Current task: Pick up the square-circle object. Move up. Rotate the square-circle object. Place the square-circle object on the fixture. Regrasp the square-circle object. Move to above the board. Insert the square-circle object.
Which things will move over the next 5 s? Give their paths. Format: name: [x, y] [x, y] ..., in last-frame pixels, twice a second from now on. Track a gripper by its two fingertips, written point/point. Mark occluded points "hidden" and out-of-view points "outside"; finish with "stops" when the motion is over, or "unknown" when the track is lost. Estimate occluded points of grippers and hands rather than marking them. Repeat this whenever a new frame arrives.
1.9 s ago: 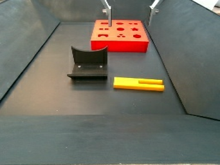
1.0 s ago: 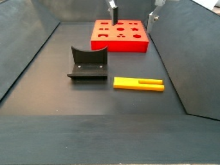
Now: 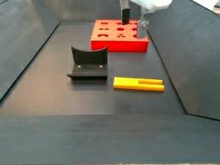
yellow two-pronged square-circle peg: [138, 84] [138, 84] [138, 84] [138, 84] [138, 84] [138, 84] [138, 83] [138, 83] [140, 76] [145, 67] [160, 56]
gripper: [125, 25]/[140, 37] [130, 43]/[136, 58] [131, 57]/[130, 73] [129, 65]/[128, 82] [123, 73]/[121, 90] [123, 76]/[121, 93] [122, 78]/[121, 86] [122, 78]/[121, 86] [122, 73]/[121, 80] [128, 61]/[127, 68] [141, 49]/[140, 56]

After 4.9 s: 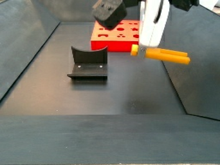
yellow two-pronged square-circle peg: [160, 54] [159, 60] [157, 63] [153, 65] [147, 65] [145, 73] [143, 81] [141, 88] [141, 90] stops
gripper: [140, 50]/[140, 57] [142, 51]/[138, 57] [144, 52]/[136, 56] [145, 53]/[134, 55] [146, 54]/[133, 54] [145, 61]/[133, 60] [143, 71]/[132, 71] [142, 77]/[131, 77] [148, 73]/[123, 73] [152, 60]/[124, 60] [153, 53]/[127, 55]

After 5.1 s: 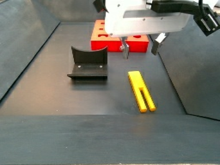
gripper: [152, 54]/[127, 57] [148, 52]/[130, 61] [144, 50]/[134, 63] [140, 49]/[139, 64] [135, 49]/[145, 65] [131, 49]/[149, 64] [128, 51]/[152, 62] [126, 53]/[154, 59] [125, 55]/[154, 57] [126, 64]/[152, 65] [124, 73]/[150, 74]

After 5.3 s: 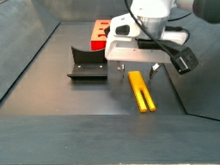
yellow two-pronged square-circle peg: [141, 90] [139, 87] [142, 76] [144, 63] [140, 55] [137, 46] [126, 42] [110, 34] [95, 27] [90, 24] [92, 24]
gripper: [124, 77]/[149, 78] [130, 76]/[141, 77] [132, 65]/[144, 65] [133, 52]/[146, 53] [136, 35]/[150, 37] [133, 29]/[148, 30] [118, 33]/[131, 33] [104, 35]/[116, 36] [90, 25]/[102, 26] [83, 12]/[96, 13] [84, 11]/[96, 10]

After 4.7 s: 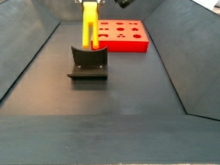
yellow two-pronged square-circle peg: [90, 24] [92, 24] [93, 29] [92, 48] [91, 52] stops
gripper: [84, 11]/[96, 12] [85, 10]/[97, 9] [85, 12]/[97, 11] [86, 33]/[97, 33] [79, 39]/[103, 40] [76, 22]/[102, 23] [77, 8]/[105, 9] [94, 8]/[121, 10] [111, 12]/[137, 15] [114, 30]/[135, 35] [115, 32]/[133, 39]

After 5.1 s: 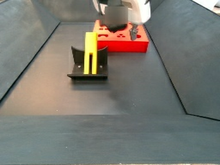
gripper: [116, 32]/[132, 39] [118, 34]/[128, 39] [120, 36]/[124, 38] [116, 36]/[117, 37] [107, 36]/[106, 37] [100, 37]/[98, 37] [95, 37]/[91, 37] [91, 37]/[87, 37] stops

